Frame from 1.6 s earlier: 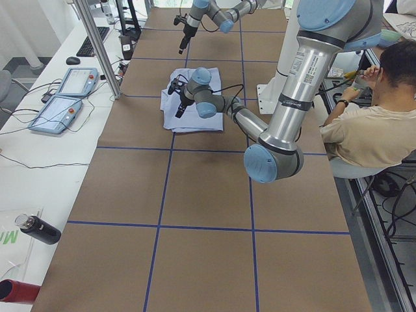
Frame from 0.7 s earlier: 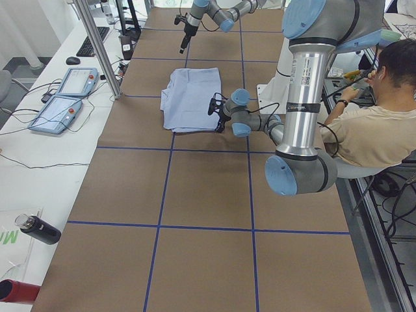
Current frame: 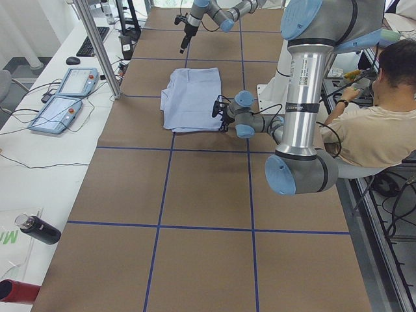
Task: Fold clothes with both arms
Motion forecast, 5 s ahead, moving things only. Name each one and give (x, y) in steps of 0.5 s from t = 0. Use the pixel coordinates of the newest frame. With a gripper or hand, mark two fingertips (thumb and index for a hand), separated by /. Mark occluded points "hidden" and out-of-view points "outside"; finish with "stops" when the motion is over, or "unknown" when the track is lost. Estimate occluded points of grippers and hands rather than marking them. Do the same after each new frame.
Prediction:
light blue shirt: (193, 101) (192, 102) (192, 102) (191, 103) (182, 107) (176, 110) (173, 111) (170, 113) stops
robot's left gripper: (220, 130)/(222, 121) (221, 132)/(222, 125) (221, 129)/(221, 129) (213, 132)/(213, 131) (170, 141)/(170, 141) (130, 134)/(130, 134) (124, 130)/(125, 128) (130, 132)/(138, 121) stops
robot's right gripper: (181, 54)/(185, 49) (181, 54)/(185, 49) (182, 54)/(185, 49) (182, 55)/(186, 50) (183, 56)/(187, 51) (184, 57)/(187, 52) (186, 61)/(189, 55) (190, 72)/(195, 68) (195, 83)/(202, 80) (198, 87)/(204, 85) (199, 90)/(205, 87)

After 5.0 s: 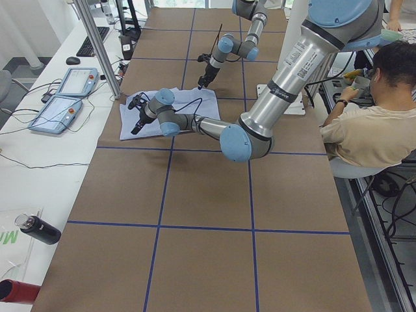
light blue shirt: (169, 113) (169, 113) (169, 113) (171, 112) (175, 109) (178, 107) (180, 106) stops
hand on the left: (354, 87)/(359, 90) (354, 87)/(359, 89) (354, 87)/(358, 89) (355, 86)/(359, 87) (356, 84)/(360, 83) (357, 82)/(362, 81) (359, 81)/(363, 79) (361, 79)/(365, 77) stops
hand on the right: outside outside (343, 90)/(339, 87) (344, 88)/(341, 85) (347, 84)/(344, 80) (348, 82)/(345, 77) (348, 81)/(345, 76) stops
robot's left gripper: (133, 133)/(141, 122) (133, 133)/(141, 123) (133, 134)/(141, 123) (134, 134)/(142, 123) (142, 128)/(149, 116) (185, 109)/(188, 94) (202, 111)/(205, 95) (215, 117)/(216, 101) (226, 119)/(224, 105) (228, 114)/(227, 106) (229, 114)/(228, 106)
robot's right gripper: (199, 90)/(205, 88) (202, 93)/(208, 91) (203, 94)/(208, 92) (204, 93)/(204, 93) (209, 85)/(209, 85) (222, 80)/(222, 80) (220, 83)/(220, 83) (217, 84)/(217, 84) stops

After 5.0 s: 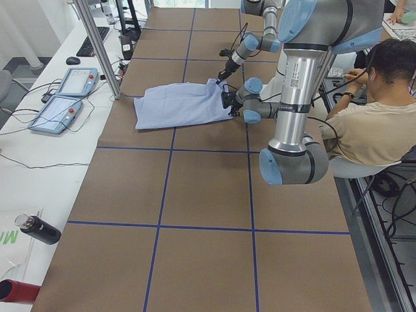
hand on the left: (361, 79)/(365, 75) (361, 78)/(366, 74) (358, 79)/(363, 77) (353, 82)/(357, 80) (348, 85)/(352, 84) (348, 86)/(352, 85) (348, 87)/(353, 86) (350, 89)/(354, 88) stops
hand on the right: (348, 78)/(345, 74) (348, 78)/(345, 74) (345, 80)/(342, 76) (342, 83)/(338, 80) (338, 87)/(334, 83) (339, 87)/(335, 83) (339, 87)/(335, 83) (340, 90)/(336, 87) (341, 92)/(338, 88) stops
robot's left gripper: (229, 114)/(228, 106) (233, 116)/(232, 109) (234, 118)/(233, 110) (234, 118)/(232, 111) (233, 119)/(232, 112) stops
robot's right gripper: (217, 84)/(217, 84) (218, 85)/(218, 85) (218, 85)/(218, 85) (218, 85)/(218, 85) (218, 85)/(218, 85) (218, 85)/(218, 85) (221, 87)/(221, 87) stops

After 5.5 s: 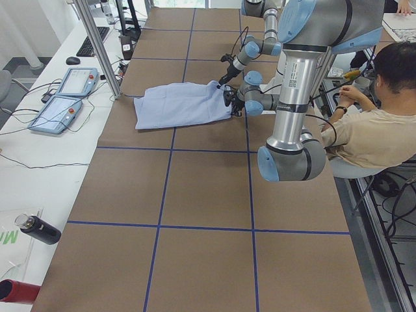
light blue shirt: (183, 105) (183, 105) (186, 103) (191, 100) (191, 100) (190, 101) (189, 102) (184, 104) (180, 106) stops
robot's left gripper: (232, 115)/(232, 114) (232, 114)/(232, 114) (232, 111)/(232, 110) (235, 93)/(235, 93) (244, 75)/(244, 75) (217, 83)/(217, 83) (180, 87)/(180, 86) (160, 101)/(160, 101) (152, 116)/(152, 115) (150, 118)/(154, 109) (154, 124)/(162, 112)
robot's right gripper: (218, 88)/(221, 87) (219, 88)/(219, 88) (218, 85)/(218, 85) (227, 73)/(227, 73) (234, 60)/(235, 60) (218, 62)/(218, 62) (195, 64)/(195, 64) (168, 75)/(169, 75) (158, 81)/(160, 80) (155, 79)/(163, 74) (167, 64)/(173, 58)

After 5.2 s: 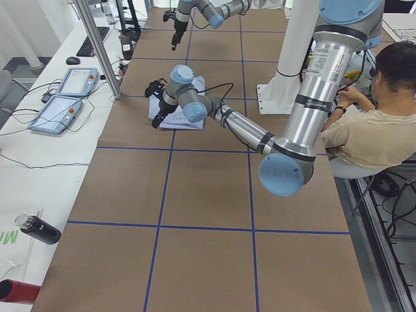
robot's left gripper: (155, 128)/(165, 116) (148, 156)/(164, 145) (156, 198)/(173, 183) (170, 222)/(183, 202) (195, 224)/(201, 200) (202, 223)/(207, 199) (203, 225)/(208, 201) (204, 226)/(209, 202) (205, 227)/(209, 203) stops
robot's right gripper: (173, 52)/(178, 45) (188, 18)/(189, 12) outside (221, 0)/outside (219, 6)/(219, 0) (218, 9)/(217, 3) (222, 10)/(220, 5) stops

